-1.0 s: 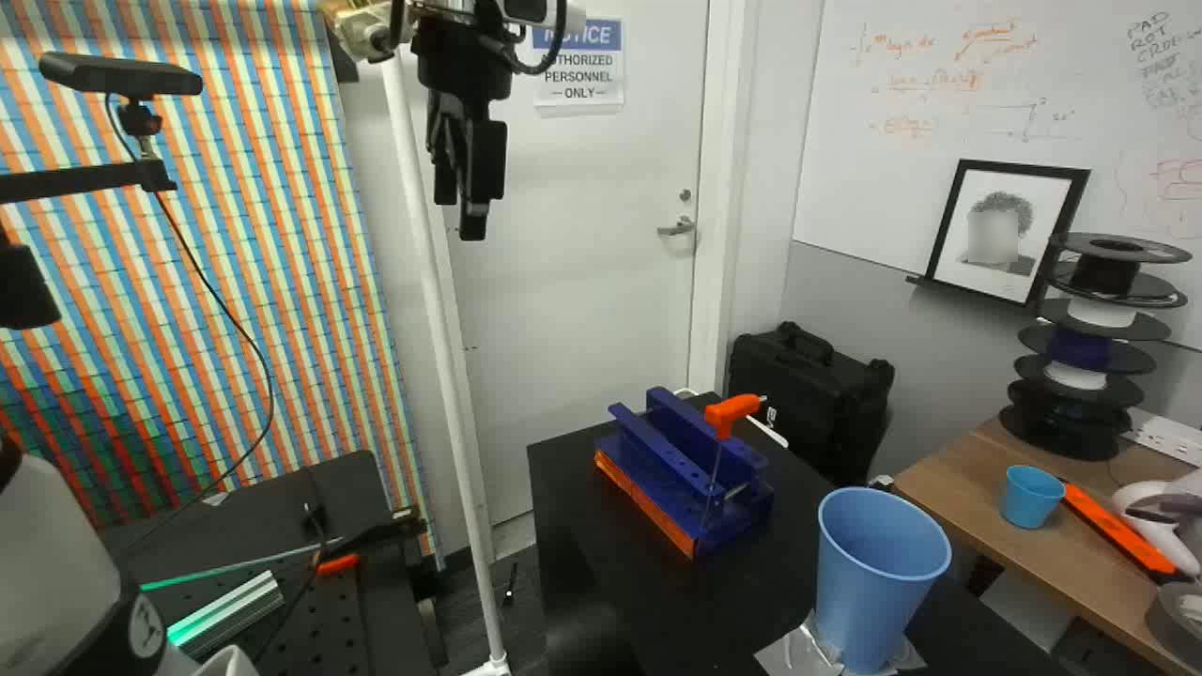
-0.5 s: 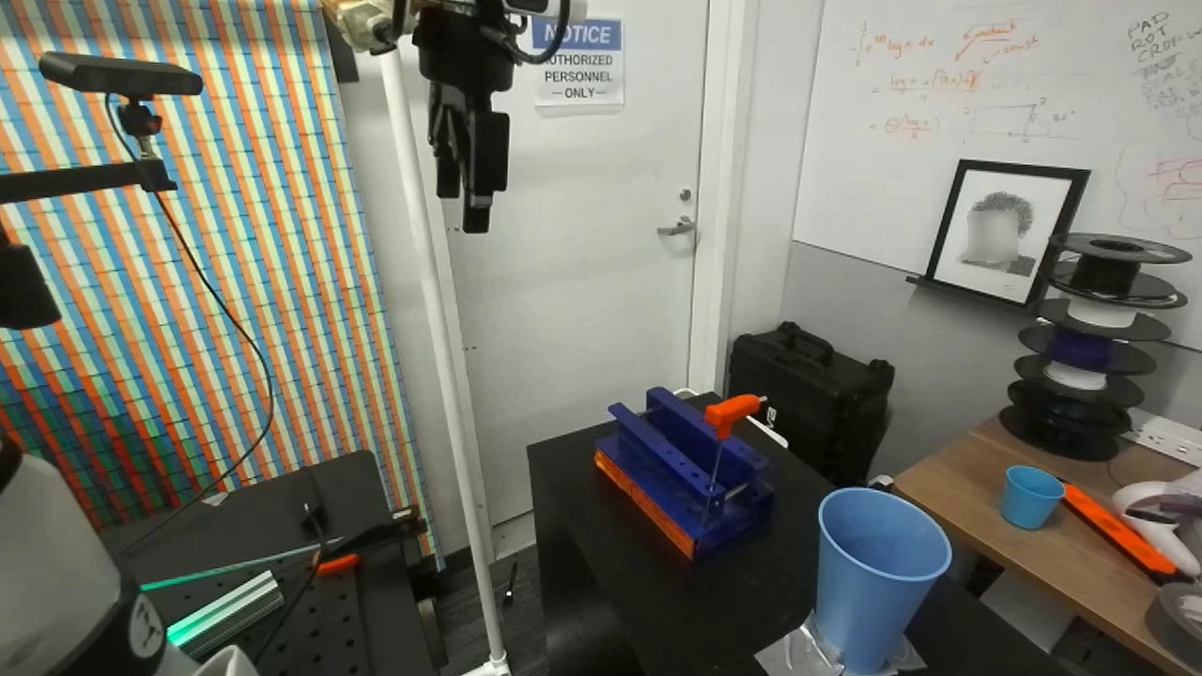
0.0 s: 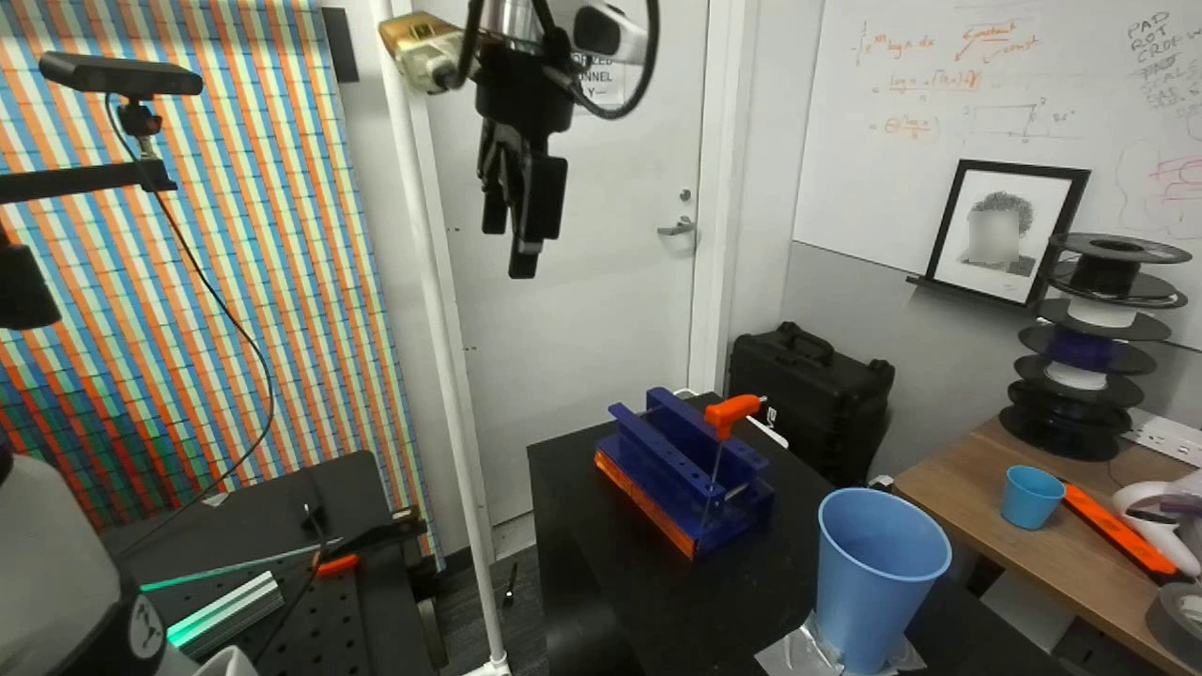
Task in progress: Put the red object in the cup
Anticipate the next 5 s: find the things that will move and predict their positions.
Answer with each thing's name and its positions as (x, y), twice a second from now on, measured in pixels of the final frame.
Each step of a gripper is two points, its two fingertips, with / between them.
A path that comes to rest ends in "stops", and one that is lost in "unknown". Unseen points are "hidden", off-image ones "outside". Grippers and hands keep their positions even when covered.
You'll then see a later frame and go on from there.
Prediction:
red T-handle hex key: (723, 434) (723, 434) (718, 434) (713, 434) (714, 428) (754, 388) (795, 348) (832, 360) (839, 443) (841, 506) (870, 503)
gripper: (522, 278)/(495, 238) (627, 391)/(586, 336) (723, 431)/(660, 384) (756, 441)/(708, 413) (730, 426)/(715, 417) (761, 383)/(744, 375) (790, 312)/(770, 305) (888, 347)/(864, 336) (861, 441)/(842, 426) (844, 508)/(805, 462) (805, 399)/(740, 321)

